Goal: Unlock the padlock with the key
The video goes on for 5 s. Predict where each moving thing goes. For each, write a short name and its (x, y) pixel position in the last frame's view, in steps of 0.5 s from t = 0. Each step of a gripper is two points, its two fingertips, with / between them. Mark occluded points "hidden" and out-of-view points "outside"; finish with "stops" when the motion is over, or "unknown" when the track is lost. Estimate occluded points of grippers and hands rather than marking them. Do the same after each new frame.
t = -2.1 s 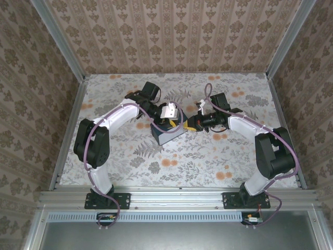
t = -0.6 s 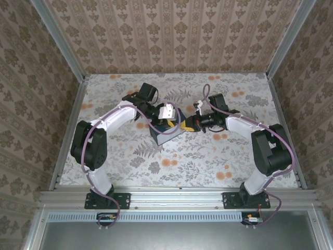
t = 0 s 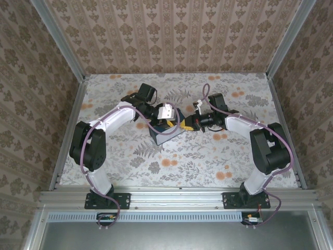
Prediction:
blue Starry Night tin box: (166, 127) (166, 127) (166, 127) (163, 126) (162, 125) (161, 126) (161, 126) (160, 126) (164, 129) (168, 132) (167, 132)
small metal key: (179, 126) (178, 126) (178, 126) (176, 125) (175, 123) (174, 124) (173, 122) (172, 121) (175, 124) (181, 127) (180, 126)
robot's right gripper: (180, 126)/(180, 126) (179, 126)/(179, 126) (178, 125)/(178, 125) (175, 124)/(175, 124) (174, 122)/(174, 122) (172, 122)/(172, 122) (171, 120)/(171, 120) (170, 121)/(170, 121) (171, 120)/(174, 125) (185, 120)/(189, 120) (182, 127)/(186, 121)

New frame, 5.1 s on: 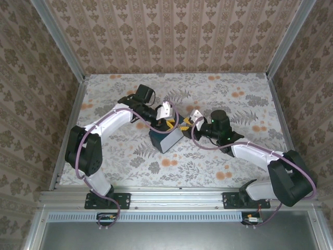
small padlock with silver shackle: (173, 123) (173, 123) (172, 122) (172, 122) (172, 122) (173, 124) (175, 129) (176, 132) (176, 131) (176, 129) hidden
small metal key: (180, 126) (179, 126) (177, 125) (177, 125) (177, 125) (178, 126) hidden (183, 143) hidden hidden hidden
robot's left gripper: (174, 124)/(173, 127) (174, 124)/(173, 127) (173, 123)/(173, 127) (174, 123)/(173, 127) (174, 124)/(173, 127) (174, 124)/(174, 127) (174, 120)/(174, 126) (161, 108)/(164, 113) (151, 107)/(155, 110) (152, 127)/(157, 130) (157, 137)/(162, 139)
robot's right gripper: (181, 127)/(184, 121) (179, 127)/(182, 120) (177, 128)/(179, 123) (177, 128)/(179, 124) (177, 127)/(179, 122) (178, 127)/(178, 127) (178, 133)/(180, 128) (176, 131)/(180, 126) (173, 135)/(176, 132) (176, 129)/(176, 129) (171, 126)/(172, 126)

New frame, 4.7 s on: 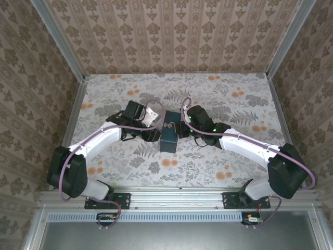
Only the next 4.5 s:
blue Starry Night tin box: (170, 132) (169, 131) (167, 131) (167, 131) (165, 130) (155, 127) (154, 125) (161, 125) stops
small padlock with silver shackle: (176, 129) hidden hidden hidden (212, 133) stops
robot's left gripper: (155, 133)/(160, 136) (157, 136)/(161, 139) (152, 131)/(157, 133) (152, 130)/(157, 132) (153, 131)/(158, 132) (149, 123)/(155, 124) (149, 119)/(154, 120) (144, 111)/(155, 113) (97, 121)/(116, 120) (102, 120)/(120, 120)
robot's right gripper: (176, 127)/(177, 127) (170, 124)/(171, 124) (183, 113)/(183, 113) (211, 129)/(216, 131) (185, 126)/(188, 126) (161, 131)/(163, 130) (168, 128)/(173, 127) (185, 121)/(195, 121) (224, 121)/(243, 122) (222, 117)/(240, 117)

